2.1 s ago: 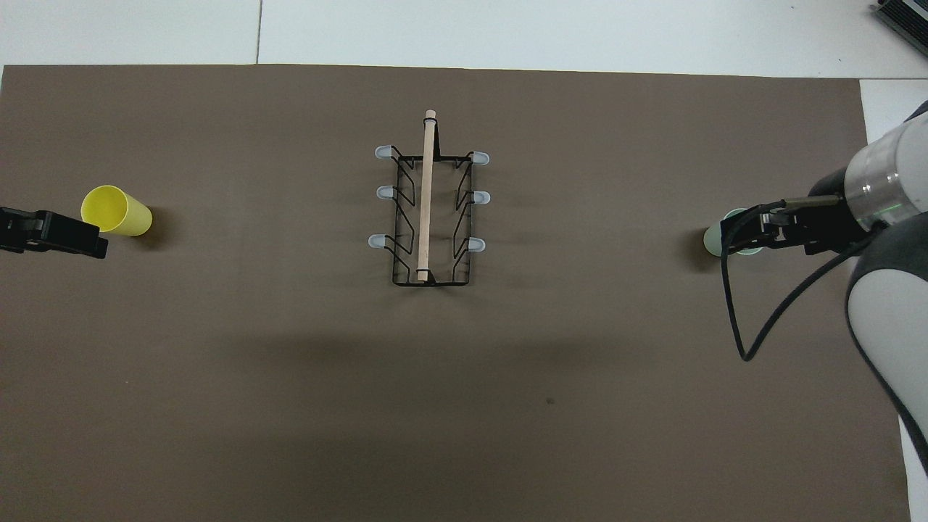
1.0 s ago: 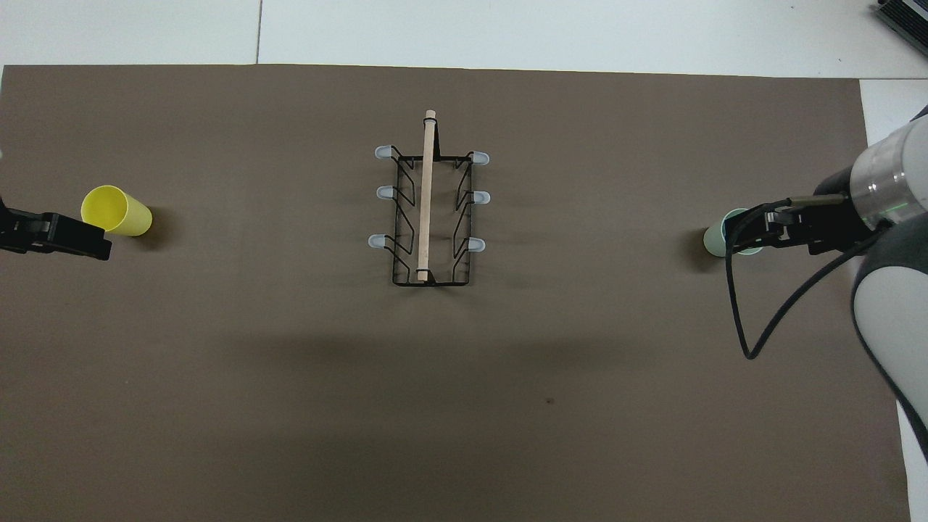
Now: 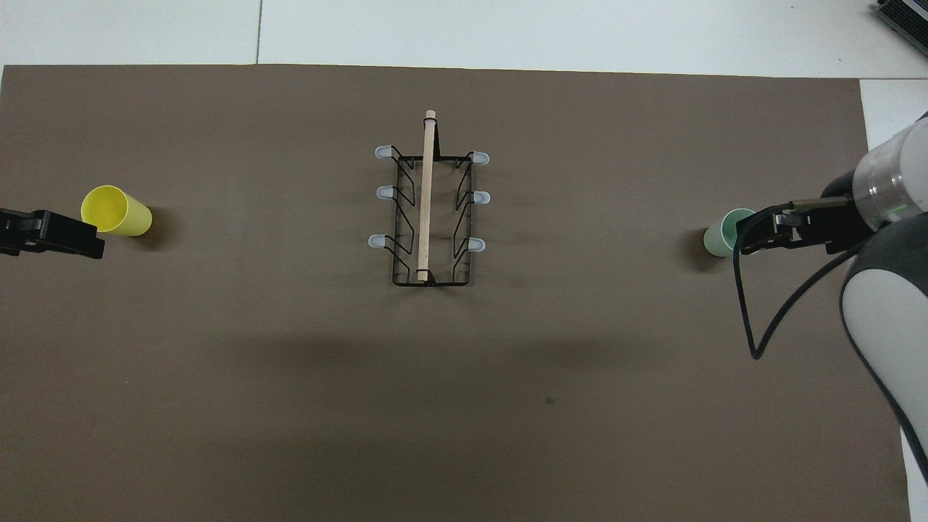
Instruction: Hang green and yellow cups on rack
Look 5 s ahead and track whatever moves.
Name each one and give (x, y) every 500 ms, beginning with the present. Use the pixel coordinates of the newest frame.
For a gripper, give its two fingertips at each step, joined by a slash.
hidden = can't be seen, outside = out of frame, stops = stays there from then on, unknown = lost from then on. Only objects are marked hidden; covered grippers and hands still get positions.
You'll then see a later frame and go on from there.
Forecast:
robot's left gripper: (93, 248)/(16, 246) (88, 247)/(11, 248) (92, 223)/(18, 230) (101, 186)/(35, 212) (106, 166)/(53, 207) (123, 152)/(87, 195) (80, 153)/(54, 200) (61, 160)/(58, 212) (58, 195)/(67, 244) (93, 210)/(111, 253) (113, 205)/(134, 248)
robot's right gripper: (835, 242)/(754, 242) (854, 240)/(772, 248) (869, 237)/(788, 256) (884, 223)/(811, 266) (876, 228)/(828, 287) (809, 209)/(805, 272) (785, 208)/(799, 264) (748, 200)/(768, 252) (715, 205)/(731, 256) (711, 215)/(721, 265) (711, 223)/(719, 272)

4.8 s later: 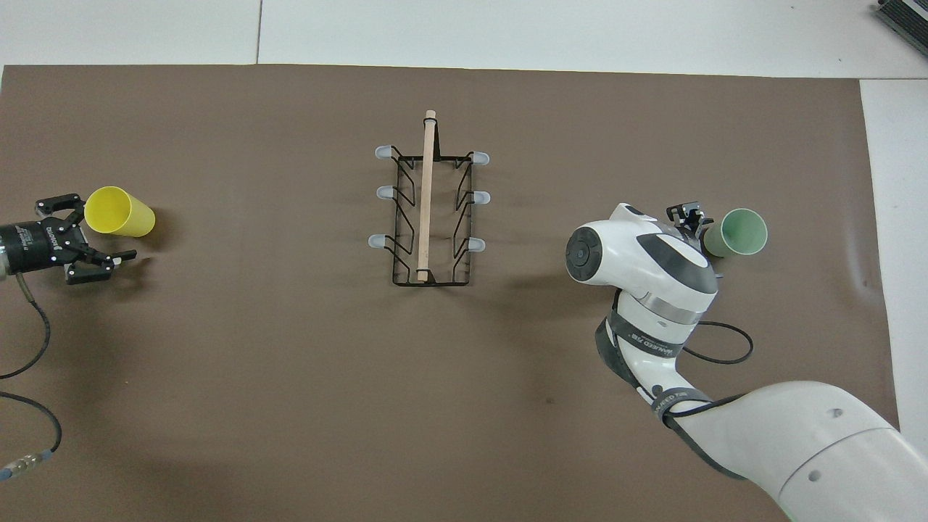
yellow cup: (120, 212) (127, 211) (142, 210) (142, 186) (162, 176) (196, 184) (254, 196) (299, 195) (317, 200) (331, 211) (363, 234)
pale green cup: (735, 233) (735, 233) (735, 233) (740, 233) (744, 232) (760, 238) (769, 232) (796, 230) hidden hidden (618, 258)
robot's left gripper: (111, 209)/(132, 251) (126, 199)/(147, 242) (144, 195)/(162, 233) (148, 165)/(164, 199) (171, 150)/(179, 190) (198, 155)/(194, 196) (253, 166)/(238, 205) (292, 167)/(273, 204) (313, 171)/(289, 204) (357, 200)/(329, 230) (379, 213)/(348, 244)
robot's right gripper: (713, 220)/(721, 270) (705, 225)/(717, 273) (715, 217)/(730, 265) (724, 217)/(743, 263) (729, 216)/(751, 261) (746, 224)/(760, 252) (755, 216)/(770, 244) (779, 215)/(790, 247) (761, 216)/(763, 253) (723, 220)/(719, 257) (643, 232)/(629, 269)

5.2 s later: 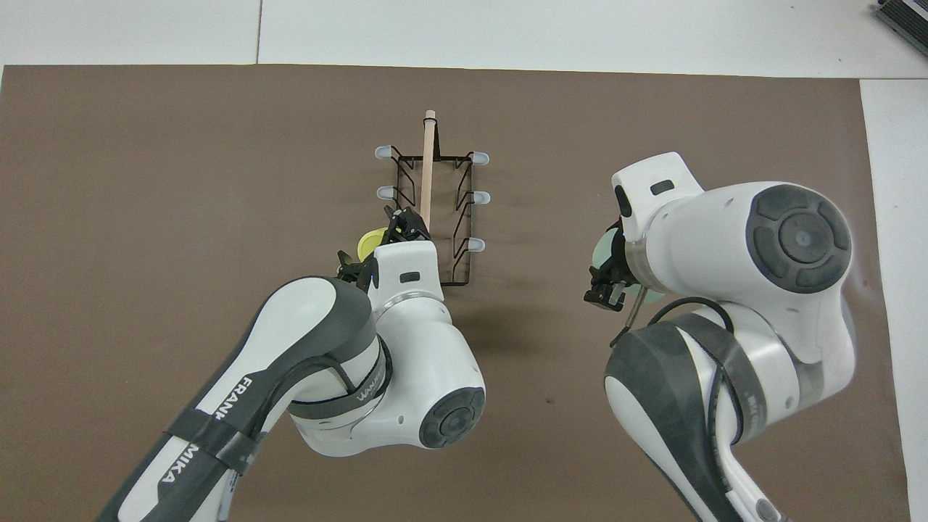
pale green cup: (618, 258) (597, 251) (567, 235) (558, 233) (534, 240) (499, 246) (493, 246) (488, 242) (478, 242) (472, 244) (470, 241)
robot's left gripper: (386, 210)/(345, 251) (360, 189)/(311, 228) (276, 169)/(215, 192) (168, 172)/(101, 183) (83, 192)/(6, 193) (99, 220)/(23, 212) (102, 237)/(28, 229) (100, 248)/(24, 242) stops
robot's right gripper: (612, 231)/(595, 267) (578, 215)/(557, 249) (549, 201)/(531, 236) (535, 200)/(516, 236) (518, 201)/(497, 239) (476, 216)/(454, 252) (481, 213)/(461, 246) (478, 208)/(457, 241) (462, 211)/(441, 244) (467, 214)/(449, 243) (471, 198)/(442, 243)

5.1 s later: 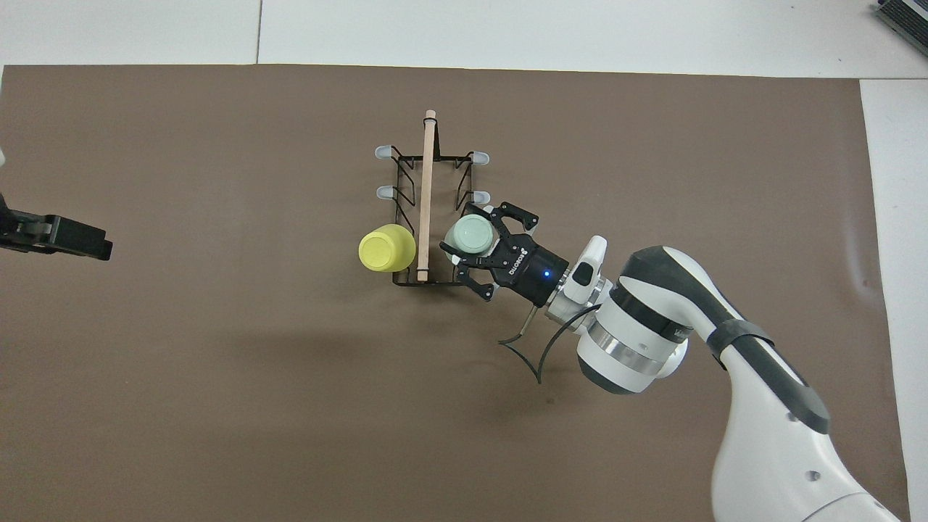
robot's left gripper: (102, 249)/(26, 243) (102, 249)/(26, 243) (102, 249)/(26, 243) (102, 249)/(26, 243) (99, 249)/(23, 244) (97, 249)/(22, 244) (91, 249)/(14, 244) (88, 249)/(11, 245) (85, 254)/(8, 249) stops
robot's right gripper: (472, 195)/(440, 243) (467, 180)/(428, 233) (505, 159)/(474, 222) (593, 179)/(584, 248) (620, 220)/(616, 283) (702, 213)/(677, 267) (782, 225)/(731, 259) (796, 236)/(737, 253) (836, 238)/(770, 250) (831, 239)/(761, 247) (828, 238)/(758, 247)

